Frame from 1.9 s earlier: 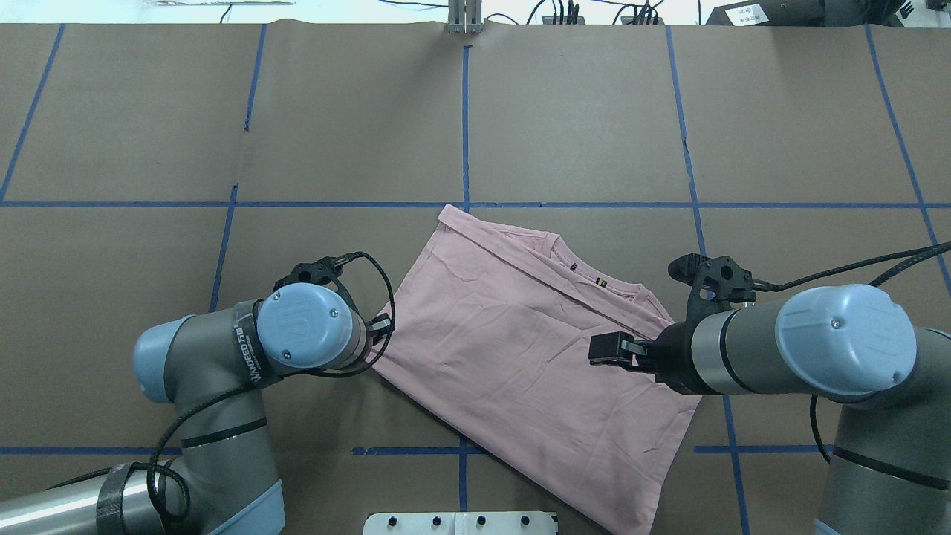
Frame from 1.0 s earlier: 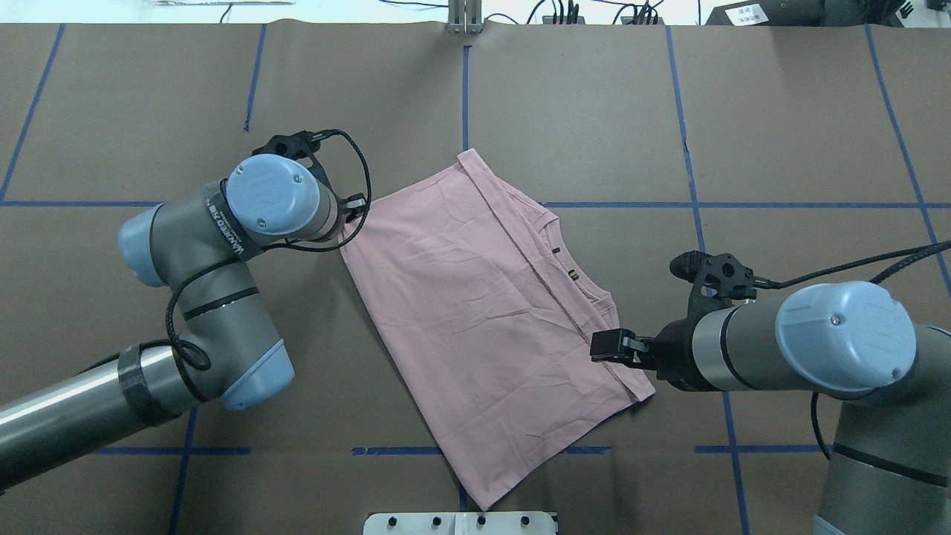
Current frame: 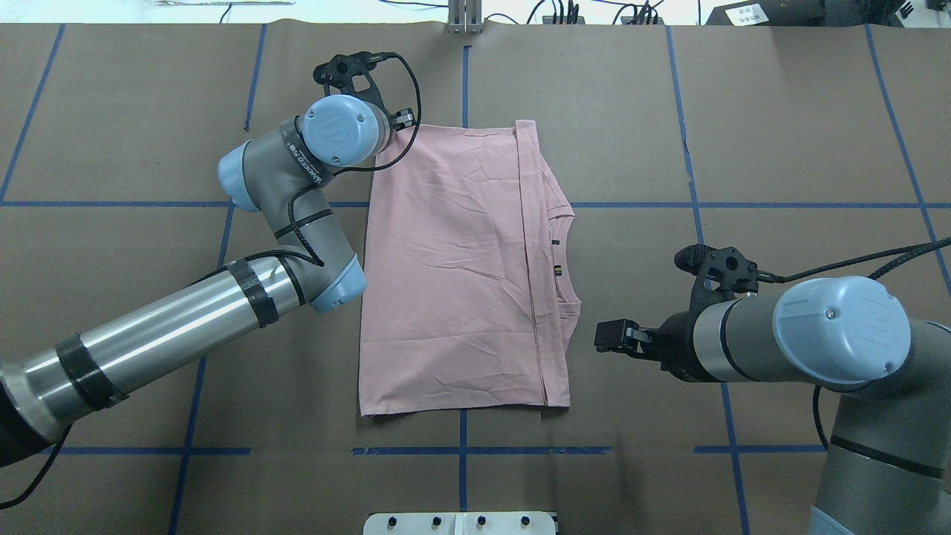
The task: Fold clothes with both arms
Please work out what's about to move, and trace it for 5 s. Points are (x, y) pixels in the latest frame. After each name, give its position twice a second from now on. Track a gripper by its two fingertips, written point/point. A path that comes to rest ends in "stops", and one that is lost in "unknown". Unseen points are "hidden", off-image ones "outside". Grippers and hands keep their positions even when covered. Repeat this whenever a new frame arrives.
robot's left gripper: (384, 129)/(385, 128) (380, 116)/(389, 114) (358, 140)/(402, 125) (316, 222)/(366, 199) (327, 349)/(375, 314) (331, 393)/(378, 357) (334, 406)/(379, 372) (341, 406)/(379, 376) (363, 392)/(363, 391) (363, 391)/(364, 390) (366, 384)/(367, 384)
robot's right gripper: (600, 345)/(659, 362) (602, 341)/(660, 358) (603, 334)/(662, 351) (603, 332)/(661, 349) (594, 330)/(652, 347) (593, 330)/(651, 346) (594, 329)/(652, 346) (594, 329)/(652, 345) (594, 328)/(652, 345) (591, 339)/(648, 356) (561, 354)/(617, 376)

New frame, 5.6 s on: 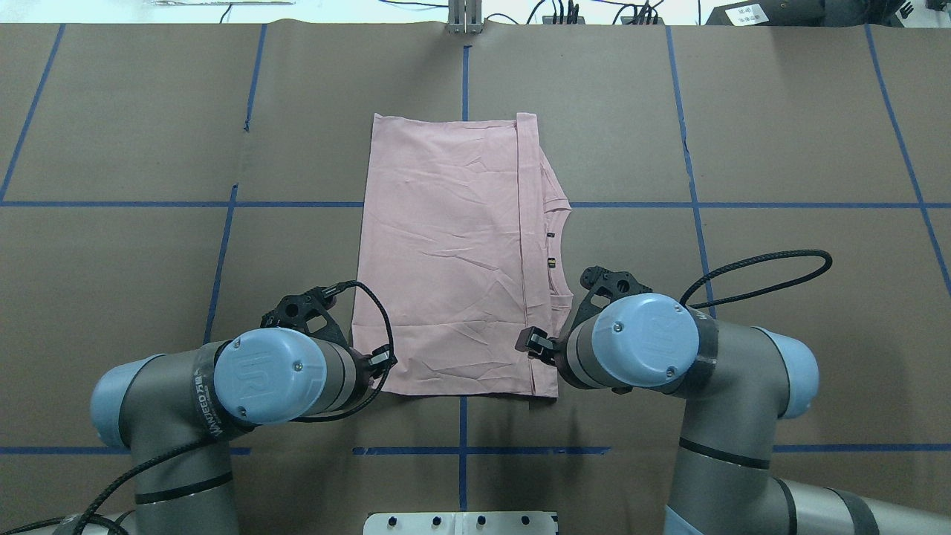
pink shirt: (458, 260) (458, 260) (458, 260) (458, 260) (458, 261) (459, 263) (459, 266) (444, 306) (445, 333) (447, 311) (449, 300)
robot's left gripper: (367, 377)/(368, 377) (366, 377)/(368, 376) (366, 377)/(367, 376) (366, 377)/(367, 376) (366, 377)/(367, 376) (366, 378)/(367, 378) (360, 390)/(361, 390) (349, 447)/(350, 447) (351, 461)/(352, 461) (353, 403)/(354, 403) (351, 360)/(353, 360)
robot's right gripper: (534, 354)/(589, 377) (525, 353)/(577, 379) (519, 357)/(571, 382) (517, 365)/(565, 388) (534, 375)/(544, 380) (534, 375)/(537, 377) (531, 372)/(534, 373) (534, 404)/(537, 405) (531, 433)/(534, 434) (525, 376)/(527, 377) (528, 343)/(531, 344)

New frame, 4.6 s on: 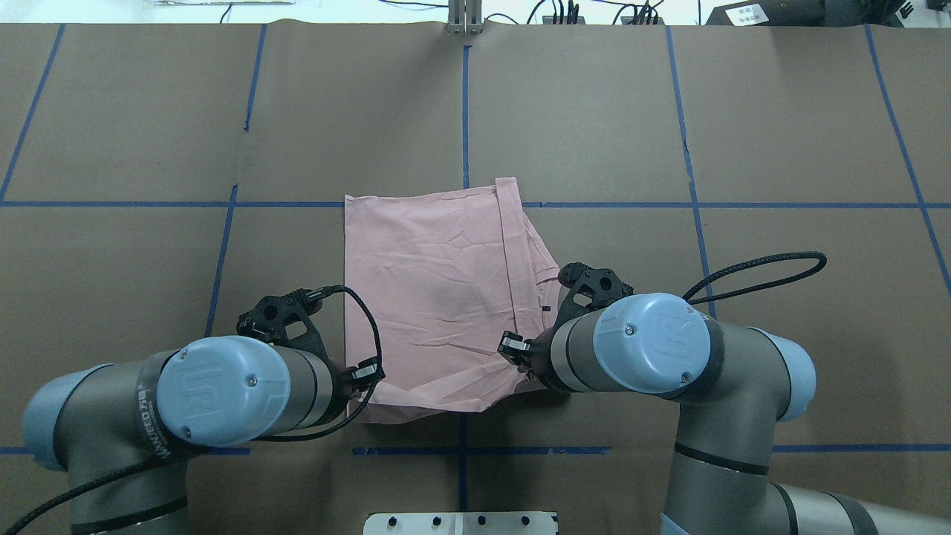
pink shirt: (447, 306) (450, 298) (453, 279) (452, 256) (447, 230) (446, 221) stops
robot's left gripper: (354, 390)/(355, 389) (351, 355)/(352, 355) (355, 328)/(355, 327) (338, 213)/(339, 212) (323, 171)/(352, 156) (299, 160)/(348, 139) (182, 105)/(240, 98) (0, 71)/(66, 83) outside outside outside
robot's right gripper: (523, 367)/(526, 368) (530, 338)/(533, 339) (520, 293)/(523, 294) (492, 181)/(495, 182) (478, 118)/(505, 131) (500, 87)/(548, 104) (618, 88)/(671, 91) (808, 96)/(863, 87) outside outside outside

